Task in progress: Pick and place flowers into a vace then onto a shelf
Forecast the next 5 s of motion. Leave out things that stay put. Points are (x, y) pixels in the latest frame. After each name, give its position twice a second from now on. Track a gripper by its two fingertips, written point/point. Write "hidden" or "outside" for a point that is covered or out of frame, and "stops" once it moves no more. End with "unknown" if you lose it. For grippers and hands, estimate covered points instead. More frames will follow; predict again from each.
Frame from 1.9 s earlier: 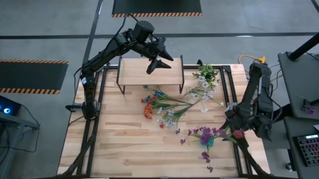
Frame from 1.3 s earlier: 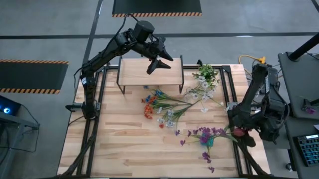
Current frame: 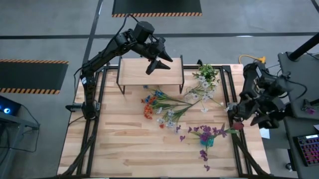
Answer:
robot's left gripper: (172, 62)/(170, 68) (172, 60)/(170, 67) (172, 57)/(171, 64) (172, 57)/(171, 64) (169, 57)/(168, 64) (168, 59)/(167, 66) (151, 64)/(151, 72) (137, 71)/(139, 78) (130, 79)/(133, 86) (128, 80)/(131, 87) (133, 82)/(135, 88)
robot's right gripper: (251, 126)/(247, 121) (244, 141)/(241, 137) (231, 116)/(229, 111) (224, 104)/(223, 99) (224, 96)/(224, 92) (214, 100)/(214, 96) stops

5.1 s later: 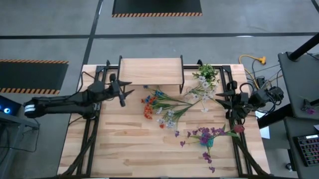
robot's left gripper: (132, 82)/(134, 89) (131, 81)/(134, 87) (137, 82)/(140, 90) (145, 84)/(147, 92) (147, 88)/(148, 98) (154, 99)/(154, 108) (162, 102)/(161, 112) (170, 106)/(169, 116) (175, 111)/(174, 120) (180, 110)/(179, 119) (180, 108)/(179, 117)

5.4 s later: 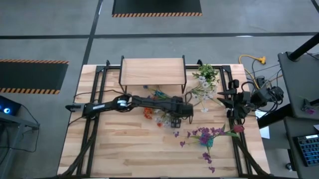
pale blue flower bunch: (174, 115) (173, 115) (171, 115) (169, 112) (165, 106) (161, 102) (158, 102) (156, 102) (156, 104) stops
robot's left gripper: (179, 110)/(178, 118) (176, 112)/(175, 118) (173, 114)/(173, 116) (172, 115)/(172, 115) (165, 109)/(165, 109) (161, 104)/(161, 104) (158, 102)/(158, 102) (157, 103)/(157, 103) (156, 105)/(156, 105) (156, 107)/(156, 107) (156, 108)/(156, 108)
robot's right gripper: (217, 98)/(217, 94) (217, 97)/(217, 93) (218, 97)/(218, 93) (218, 97)/(218, 93) (219, 96)/(219, 92) (220, 99)/(220, 94) (213, 103)/(213, 93) (204, 105)/(204, 94) (190, 111)/(189, 101) (180, 116)/(179, 107) (176, 114)/(176, 105)

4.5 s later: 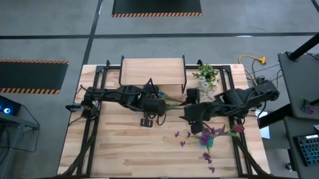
pale blue flower bunch: (156, 105) (156, 106) (156, 106) (156, 106) (157, 105) (159, 102) (163, 97) (171, 92) (177, 89) (185, 92) (195, 100)
robot's left gripper: (156, 107)/(156, 107) (156, 108)/(156, 108) (156, 108)/(156, 108) (156, 108)/(156, 108) (156, 105)/(155, 109) (143, 94)/(143, 98) (128, 87)/(128, 92) (119, 90)/(120, 94) (118, 91)/(119, 95) (120, 94)/(121, 97) (121, 95)/(122, 99)
robot's right gripper: (180, 116)/(179, 107) (176, 114)/(176, 105) (173, 111)/(173, 103) (171, 109)/(171, 106) (172, 107)/(172, 107) (179, 102)/(179, 102) (184, 101)/(184, 101) (187, 96)/(187, 96) (189, 91)/(189, 91) (190, 100)/(190, 100) (194, 112)/(194, 112)

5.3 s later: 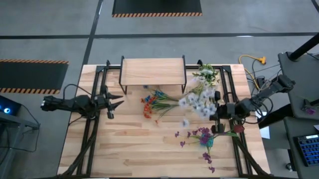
pale blue flower bunch: (200, 102) (202, 101) (215, 115) (235, 123) (237, 133) (226, 141) (219, 142) (224, 118) (211, 105) (211, 102) (210, 101)
robot's left gripper: (124, 97)/(124, 101) (126, 104)/(126, 108) (126, 104)/(127, 108) (126, 102)/(127, 106) (126, 101)/(126, 104) (126, 100)/(126, 104) (126, 100)/(126, 104) (126, 100)/(126, 104) (126, 100)/(126, 103) (123, 94)/(123, 102) (156, 97)/(156, 107)
robot's right gripper: (200, 110)/(200, 110) (202, 110)/(202, 110) (207, 120)/(206, 120) (219, 128)/(218, 128) (223, 135)/(223, 135) (217, 139)/(217, 139) (212, 146)/(212, 146) (218, 128)/(218, 127) (214, 115)/(214, 115) (212, 113)/(212, 113) (213, 112)/(213, 112)

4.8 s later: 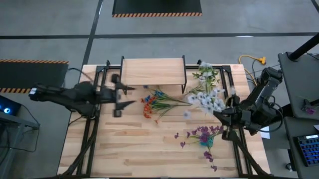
pale blue flower bunch: (209, 100) (211, 101) (210, 102) (210, 103) (214, 100) (217, 97) (215, 97) (215, 99) (218, 102) (217, 102) (212, 95)
robot's left gripper: (141, 92)/(141, 102) (172, 103)/(171, 113) (198, 111)/(194, 123) (206, 111)/(202, 122) (217, 108)/(214, 120) (218, 94)/(217, 106) (217, 98)/(215, 109) (217, 103)/(214, 114) (214, 87)/(212, 97) (217, 102)/(212, 112) (222, 102)/(217, 113)

